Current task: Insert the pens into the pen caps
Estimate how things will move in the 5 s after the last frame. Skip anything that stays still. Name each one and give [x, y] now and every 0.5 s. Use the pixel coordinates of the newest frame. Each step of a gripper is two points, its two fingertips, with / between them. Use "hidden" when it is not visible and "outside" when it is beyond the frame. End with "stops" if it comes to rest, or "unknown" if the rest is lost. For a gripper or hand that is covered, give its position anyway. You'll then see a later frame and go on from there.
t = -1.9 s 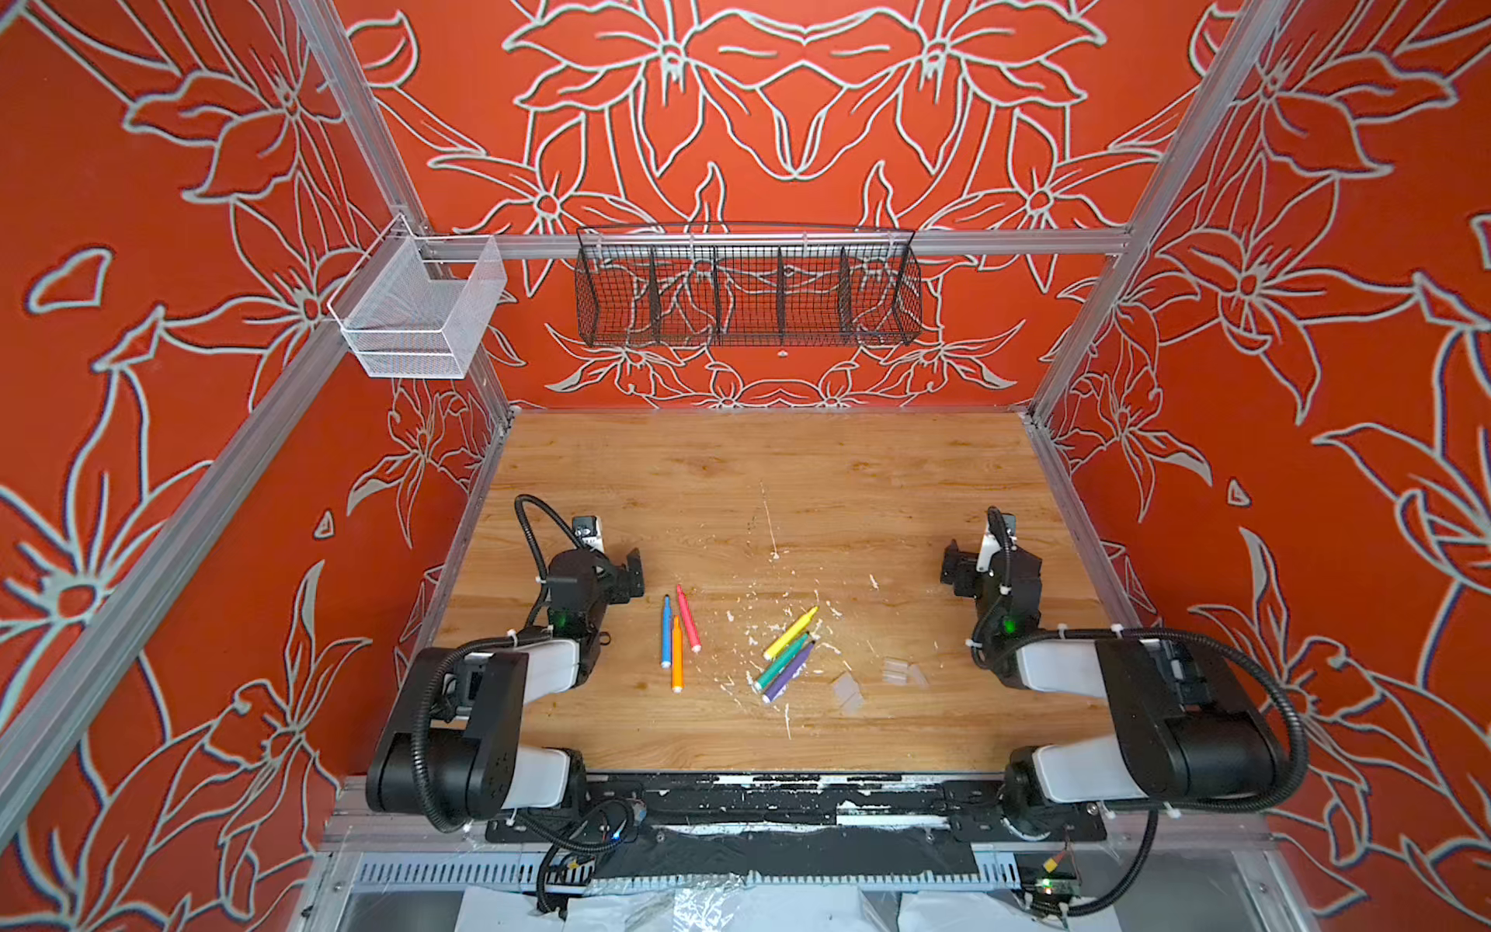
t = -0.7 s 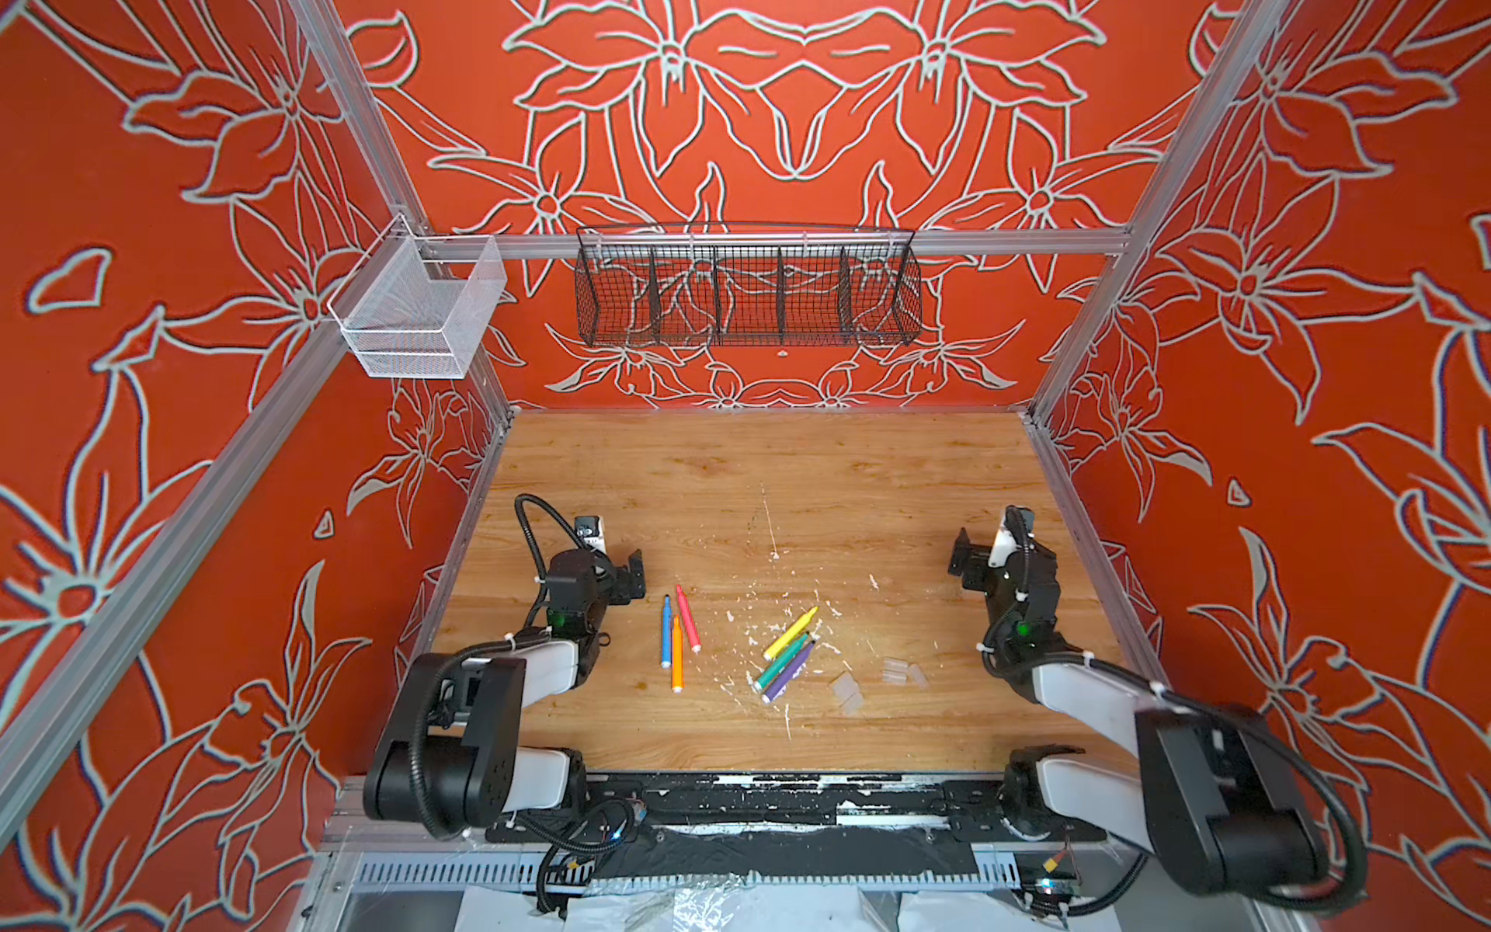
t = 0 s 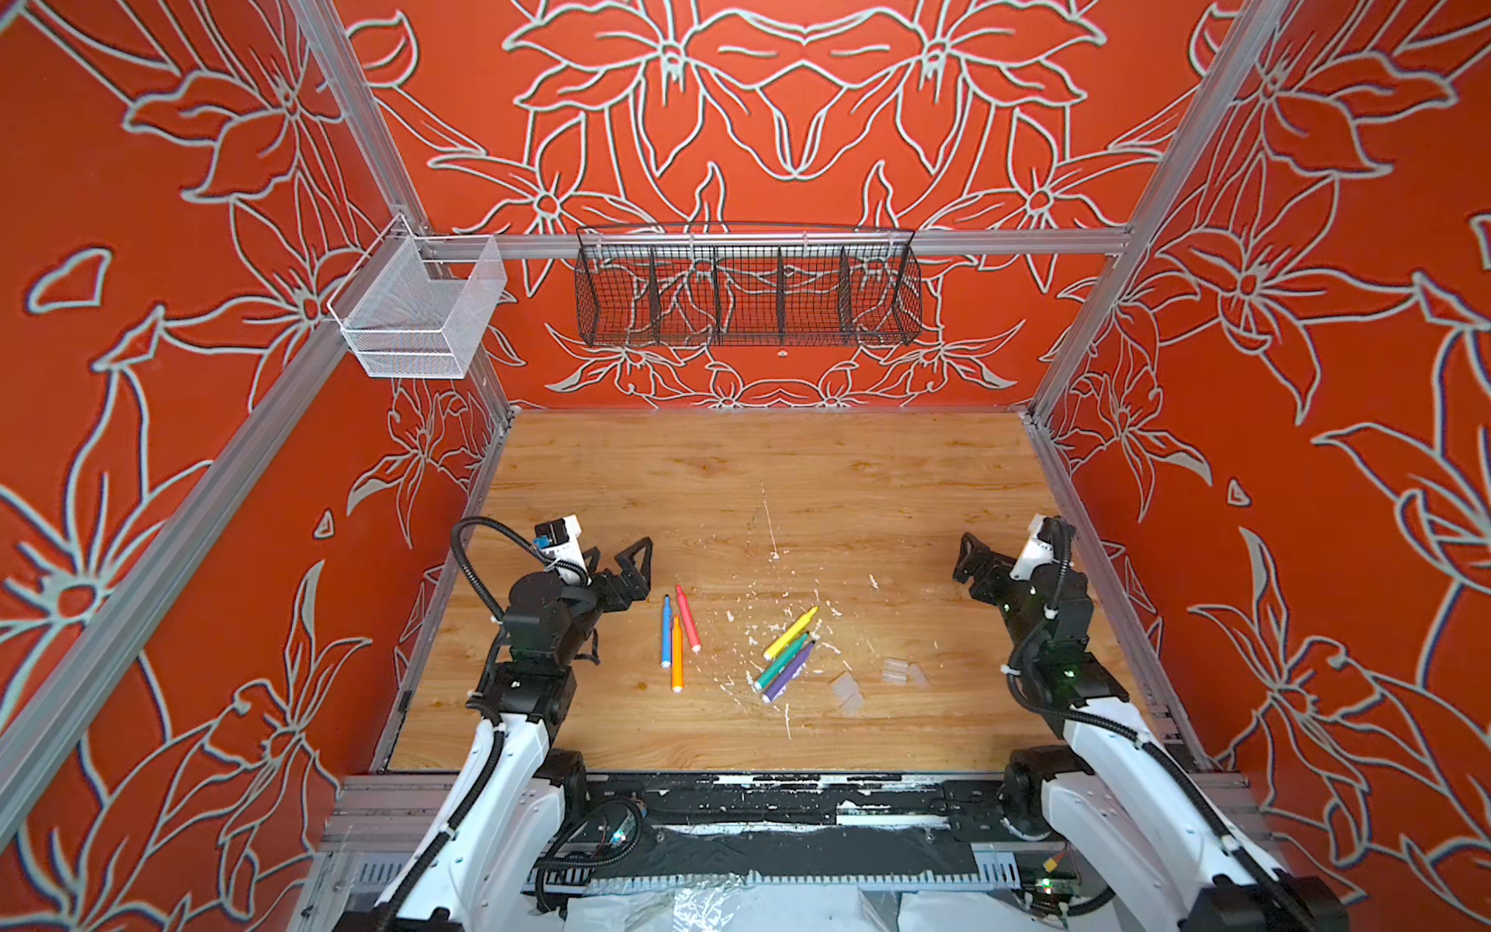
robot's left gripper: [603, 550]/[649, 543] [587, 556]/[629, 529] [616, 566]/[659, 551] [717, 635]/[752, 646] [765, 669]/[785, 682] [769, 675]/[784, 684] [769, 682]/[782, 690] [773, 684]/[785, 691] [778, 685]/[787, 690] [780, 678]/[786, 681] [795, 587]/[802, 590]
robot's right gripper: [967, 536]/[1021, 554] [969, 544]/[1019, 567] [963, 551]/[1013, 576] [960, 543]/[1009, 569] [957, 544]/[1006, 569] [957, 544]/[1006, 569] [957, 544]/[1006, 569] [957, 544]/[1006, 569] [957, 544]/[1006, 569] [957, 545]/[1004, 569] [920, 530]/[955, 550]

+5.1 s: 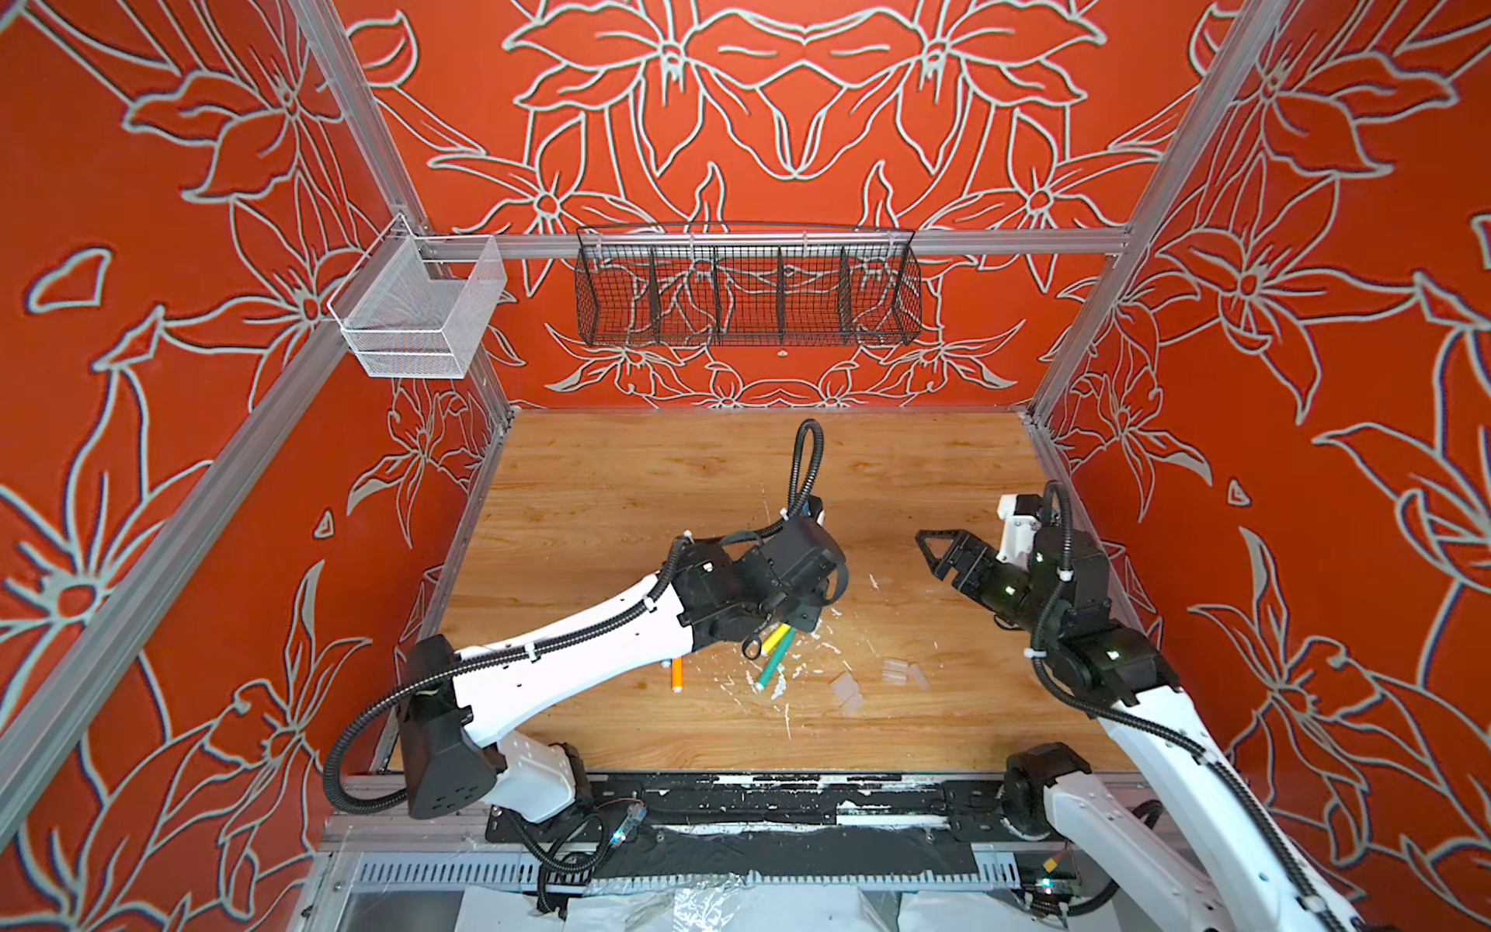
purple pen: hidden hidden hidden hidden hidden hidden [832, 599] [832, 599] hidden hidden [731, 538]
robot's left gripper: [800, 580]/[806, 583] [817, 582]/[822, 585] [819, 597]/[823, 601] [816, 593]/[820, 596] [817, 589]/[822, 592] [827, 600]/[831, 604] [827, 603]/[832, 607] [826, 603]/[836, 611] [824, 603]/[830, 608] [784, 580]/[791, 583] [744, 556]/[750, 558]
robot's right gripper: [919, 534]/[952, 556] [892, 512]/[914, 531] [839, 549]/[854, 560] [859, 545]/[874, 554] [829, 571]/[849, 573] [825, 569]/[841, 571] [830, 567]/[835, 567] [824, 563]/[828, 564] [819, 567]/[833, 570] [849, 548]/[873, 553] [828, 612]/[854, 608]

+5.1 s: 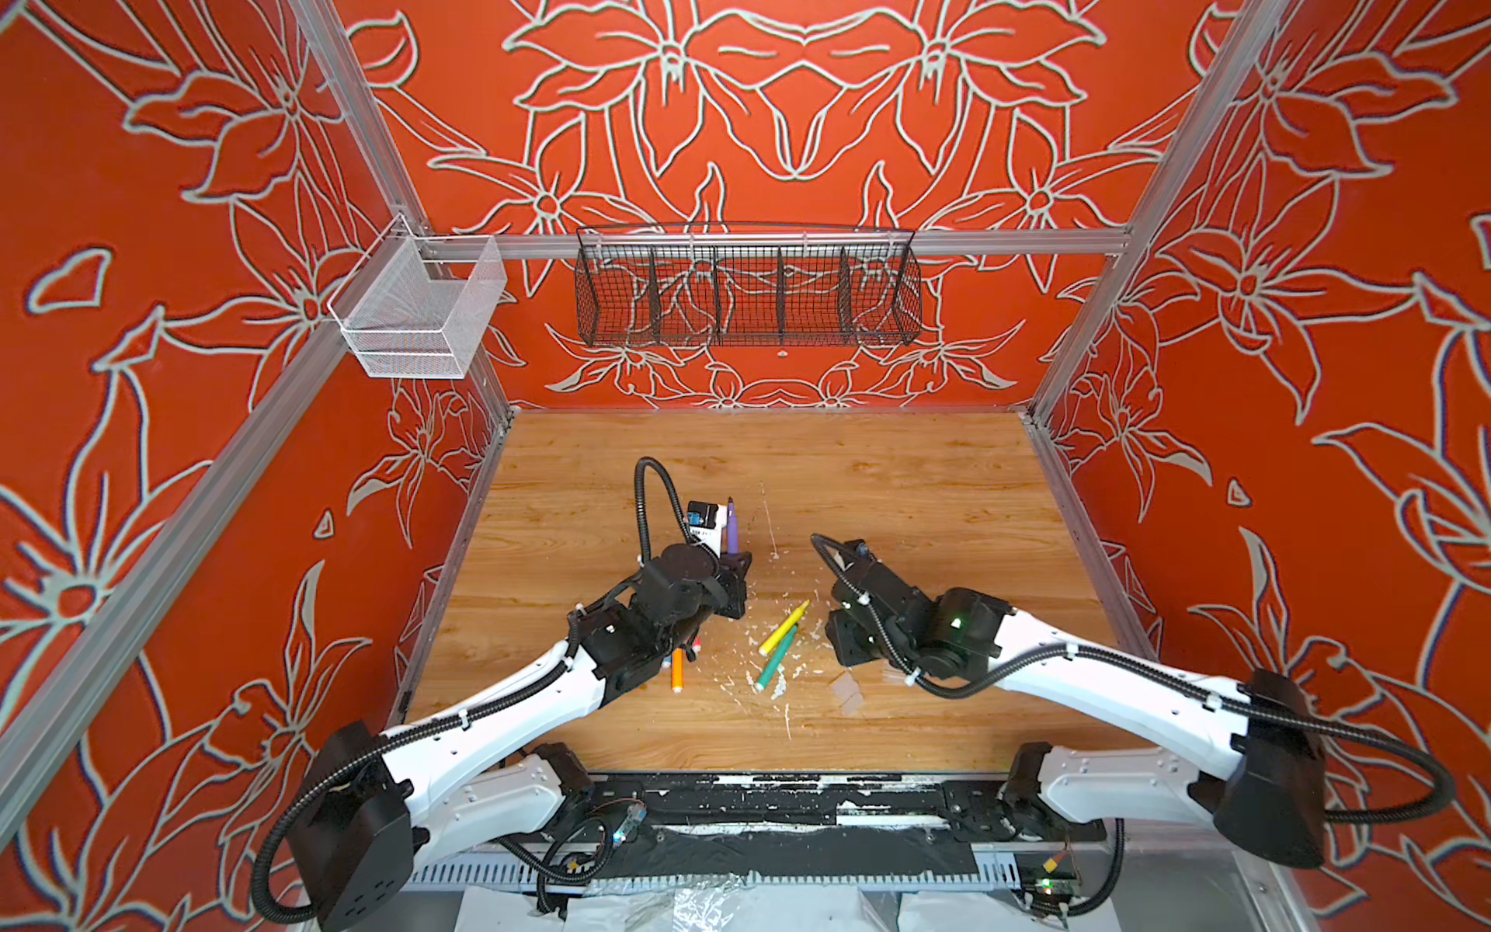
purple pen: [731, 538] [724, 543] [724, 543] [724, 543] [724, 543] [724, 543] [754, 560] [792, 582] [824, 625] stops
clear pen cap: hidden hidden hidden hidden hidden hidden hidden hidden [870, 583] [852, 584] [839, 581]
robot's left gripper: [740, 556]/[747, 557] [733, 560]/[740, 562] [732, 561]/[739, 562] [733, 563]/[740, 564] [733, 562]/[740, 563] [733, 562]/[740, 564] [737, 563]/[744, 565] [787, 617]/[794, 619] [808, 659]/[814, 663] stops
robot's right gripper: [828, 629]/[854, 623] [870, 657]/[892, 653] [924, 669]/[944, 670] [909, 677]/[931, 677] [907, 669]/[921, 669] [908, 669]/[920, 669] [914, 666]/[924, 667] [888, 602]/[896, 603] [876, 570]/[883, 572] [852, 564]/[857, 566] [843, 562]/[848, 564]

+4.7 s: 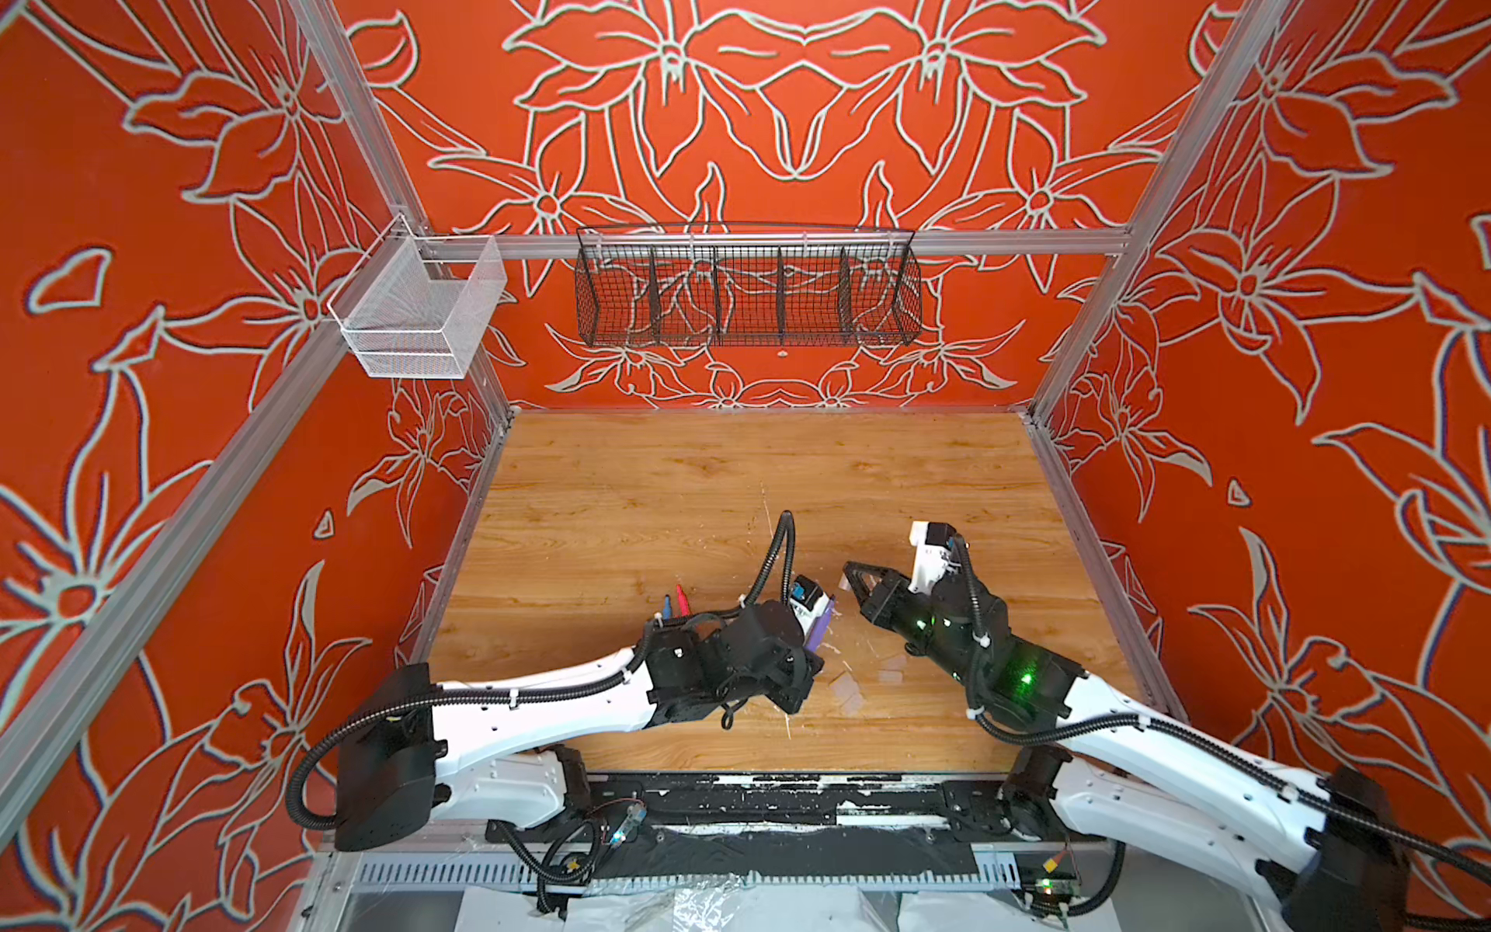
purple pen: [818, 629] [818, 629] [820, 623] [822, 618] [826, 614] [829, 611] [828, 613] [827, 615] [823, 607] [818, 599] [809, 593]
robot's left gripper: [812, 660]/[819, 665] [812, 657]/[818, 662] [809, 655]/[816, 659] [815, 643]/[822, 647] [827, 640]/[834, 644] [825, 644]/[830, 648] [827, 649]/[833, 653] [826, 647]/[832, 651] [820, 636]/[826, 640] [816, 620]/[822, 624] [805, 612]/[810, 617]
robot's right gripper: [847, 565]/[852, 567] [838, 564]/[843, 566] [833, 571]/[837, 573] [832, 572]/[837, 574] [827, 578]/[839, 580] [848, 574]/[866, 576] [835, 570]/[852, 572] [823, 563]/[829, 563] [821, 557]/[826, 558] [822, 546]/[827, 547] [814, 541]/[819, 543]

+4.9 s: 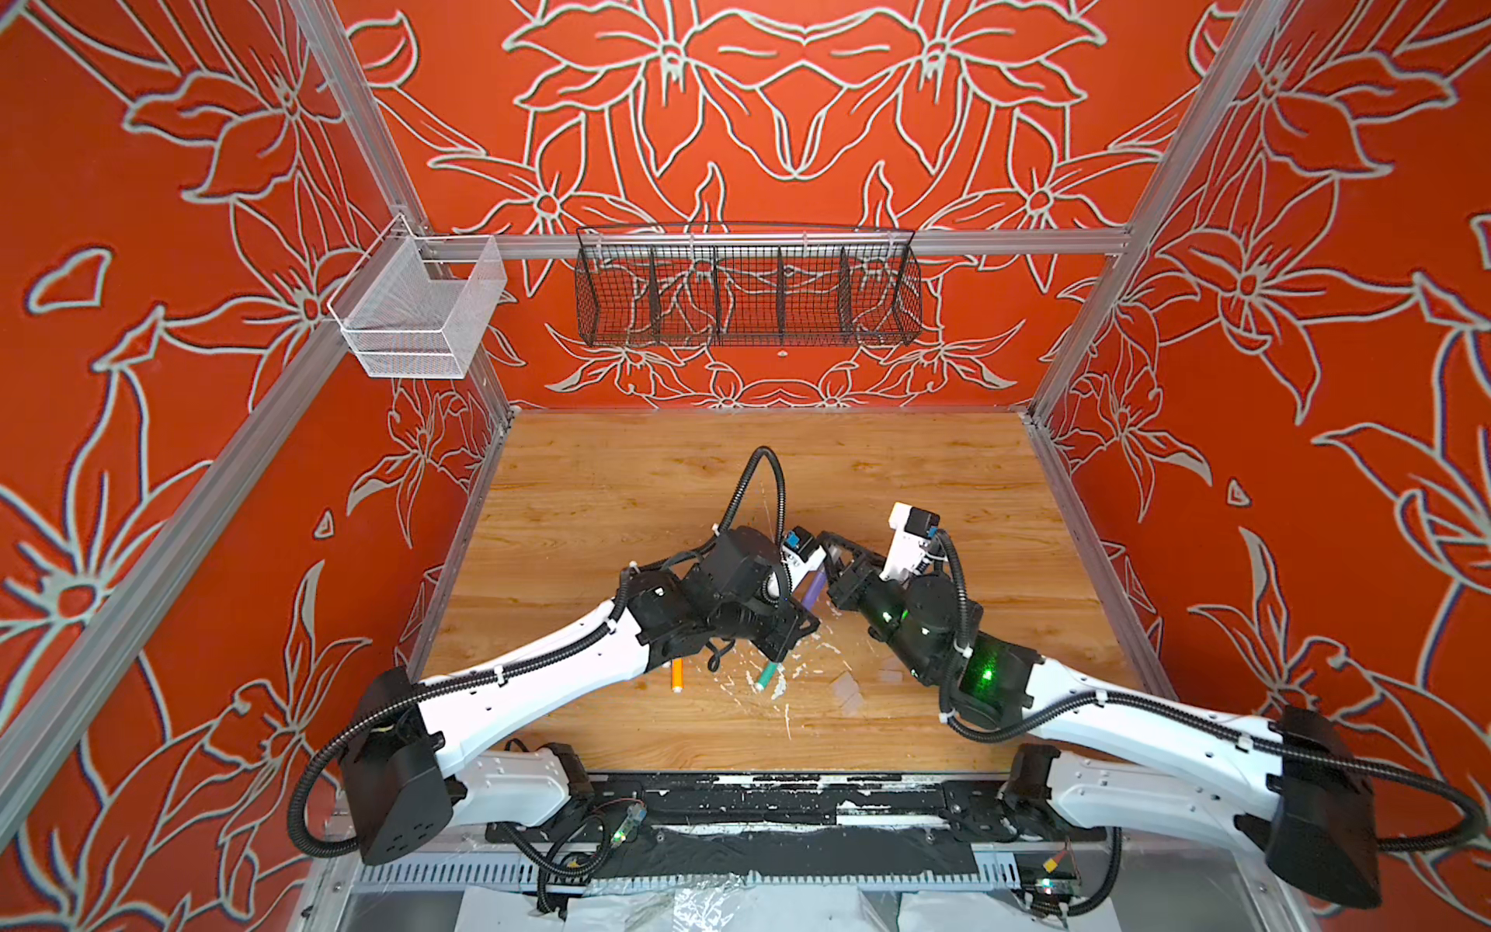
purple pen: [811, 594] [803, 589] [806, 594] hidden hidden hidden hidden [738, 627] hidden [743, 617] [743, 617]
clear pen cap: hidden hidden [825, 573] [805, 567] [771, 557] hidden hidden hidden hidden [753, 589] [753, 589]
robot's left gripper: [808, 614]/[813, 619] [798, 610]/[803, 615] [808, 614]/[813, 619] [793, 595]/[798, 599] [752, 617]/[758, 619] [744, 626]/[750, 628] [733, 628]/[755, 634] [734, 601]/[762, 608] [751, 652]/[776, 666] [750, 682]/[772, 693] [762, 681]/[783, 691]
robot's right gripper: [816, 542]/[821, 543] [804, 539]/[809, 541] [815, 540]/[821, 541] [805, 569]/[824, 569] [861, 536]/[891, 532] [906, 542]/[937, 531] [866, 553]/[907, 543] [880, 568]/[925, 565] [907, 574]/[954, 574] [924, 576]/[973, 579] [919, 578]/[964, 580]

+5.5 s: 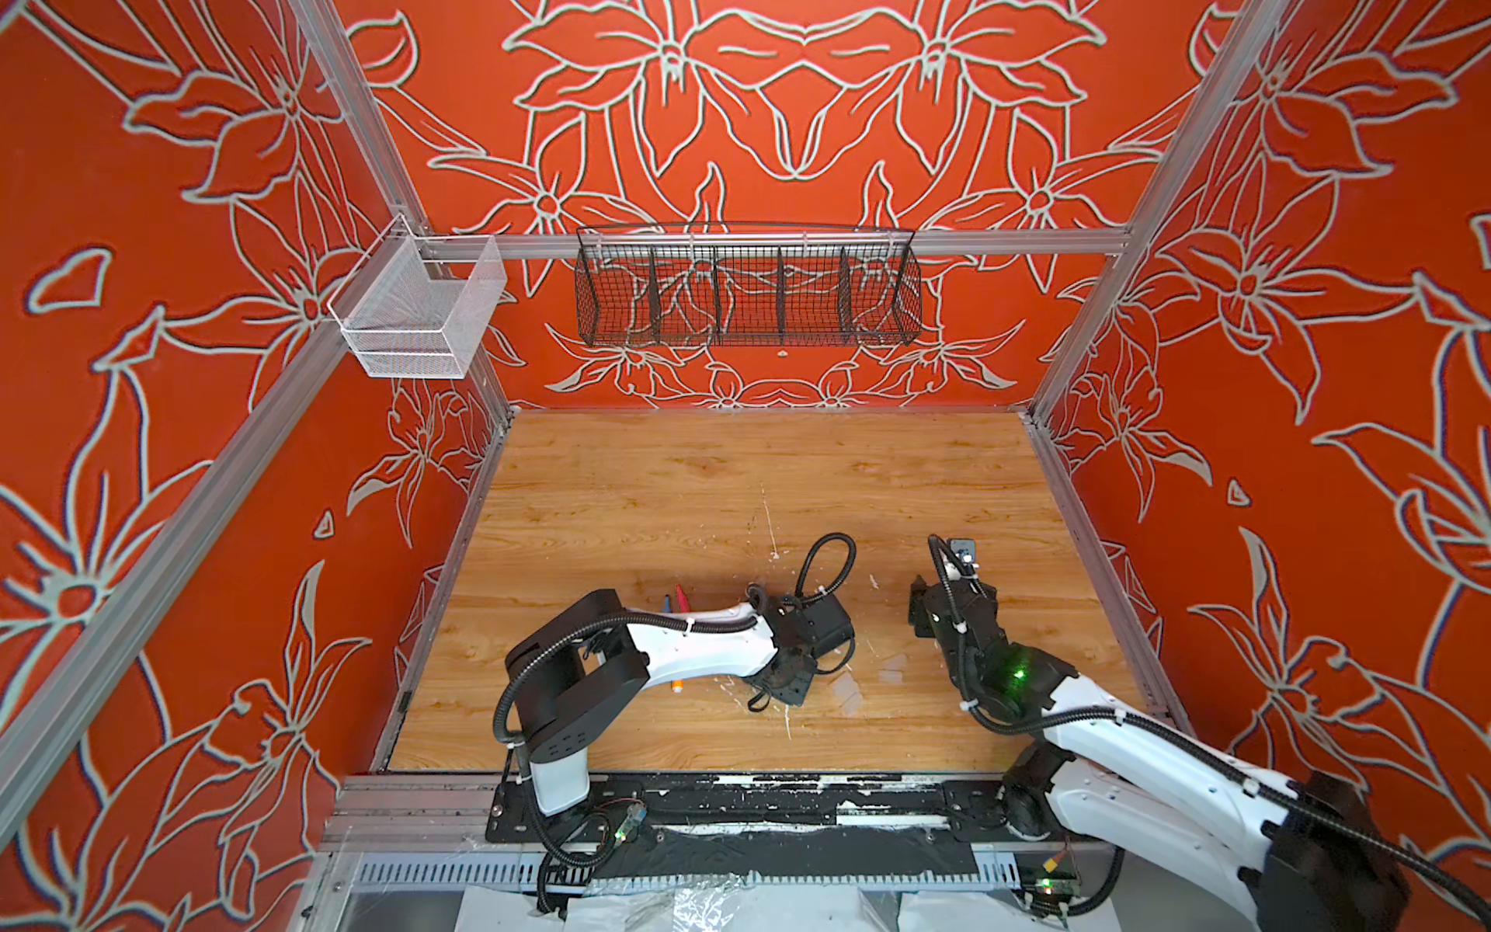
robot's left gripper: [766, 676]/[787, 686] [770, 673]/[788, 681] [776, 667]/[789, 673] [780, 664]/[785, 666] [799, 613]/[803, 616] [806, 622]/[811, 624] [815, 633]/[820, 636] stops
robot's right gripper: [919, 577]/[965, 579] [920, 577]/[965, 579] [919, 577]/[965, 579] [915, 574]/[957, 577] [864, 595]/[893, 597] [836, 591]/[857, 594] [822, 594]/[838, 597] [812, 589]/[818, 590] stops

